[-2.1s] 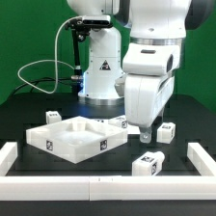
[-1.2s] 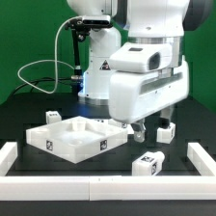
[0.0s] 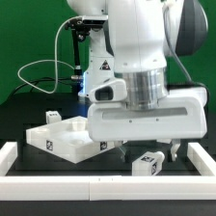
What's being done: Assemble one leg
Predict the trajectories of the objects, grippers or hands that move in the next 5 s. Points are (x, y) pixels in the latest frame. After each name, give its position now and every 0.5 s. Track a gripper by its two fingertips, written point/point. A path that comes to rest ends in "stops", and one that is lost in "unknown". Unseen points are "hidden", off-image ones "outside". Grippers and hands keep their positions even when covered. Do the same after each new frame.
white tagged table leg: (148, 164) (148, 164) (164, 148) (180, 132) (196, 116) (193, 133) (193, 135) stops
gripper: (130, 161)/(167, 160) (139, 167)/(160, 167) (158, 122)/(173, 121) (173, 111)/(188, 110) (190, 116)/(204, 115) (188, 134)/(201, 134) (187, 133)/(201, 133) (155, 90)/(184, 86) (138, 94)/(164, 88) (100, 100)/(126, 95) (86, 110)/(112, 103)

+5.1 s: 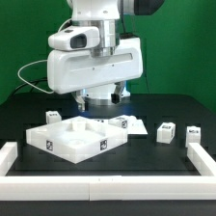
white square tabletop: (77, 138) (77, 138) (77, 138) (83, 137) (111, 139) (147, 154) (149, 159) (160, 162) (163, 163) stops
gripper: (83, 112)/(109, 105) (37, 144)/(63, 135) (40, 150)/(60, 142) (51, 146)/(54, 145) (72, 139)/(75, 139) (101, 153)/(104, 153) (101, 159)/(104, 158) (111, 164)/(114, 164) (105, 160)/(121, 161) (109, 117)/(143, 117) (124, 115)/(157, 119)

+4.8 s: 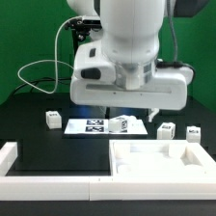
white tagged table leg: (166, 133) (166, 133) (166, 133) (166, 133) (166, 133) (166, 133) (164, 132) (162, 125) (157, 114) (158, 108) (172, 113)
gripper: (109, 117)/(143, 118) (138, 109)/(169, 113) (142, 121)/(172, 126) (144, 122)/(173, 127) (147, 128)/(174, 133) (147, 130)/(174, 136) (153, 132)/(167, 135) (153, 131)/(164, 133) (140, 104)/(154, 104) (145, 107)/(160, 107) (167, 98)/(184, 97)

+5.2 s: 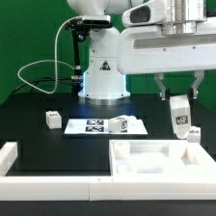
white tagged table leg: (181, 116) (196, 115) (197, 121) (197, 127) (198, 134) (198, 142) (197, 149) stops
gripper: (171, 99)/(188, 98) (187, 91)/(204, 91) (191, 100)/(207, 100) (185, 102)/(200, 102) (191, 108)/(206, 109) (189, 118)/(204, 119) (189, 126)/(203, 126) (191, 126)/(206, 127) (182, 129)/outside (182, 130)/outside (176, 141)/(214, 138)

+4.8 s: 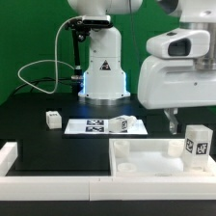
gripper: (180, 133)/outside (182, 143)/(211, 141) (188, 141)/(206, 142) (189, 141)/(203, 146) (192, 141)/(202, 146) (178, 139)/outside (183, 143)/outside (191, 143)/(210, 144) (193, 141)/(208, 146) (196, 142)/(202, 146) (186, 142)/outside

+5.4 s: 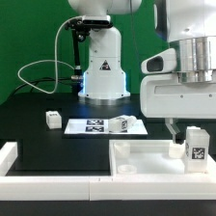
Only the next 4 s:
gripper: (183, 144)/outside (183, 147)/outside (189, 146)/(206, 149) (199, 145)/(204, 150) (190, 144)/(214, 152) (181, 146)/outside (184, 148)/outside (192, 147)/(208, 151) (197, 147)/(203, 153)

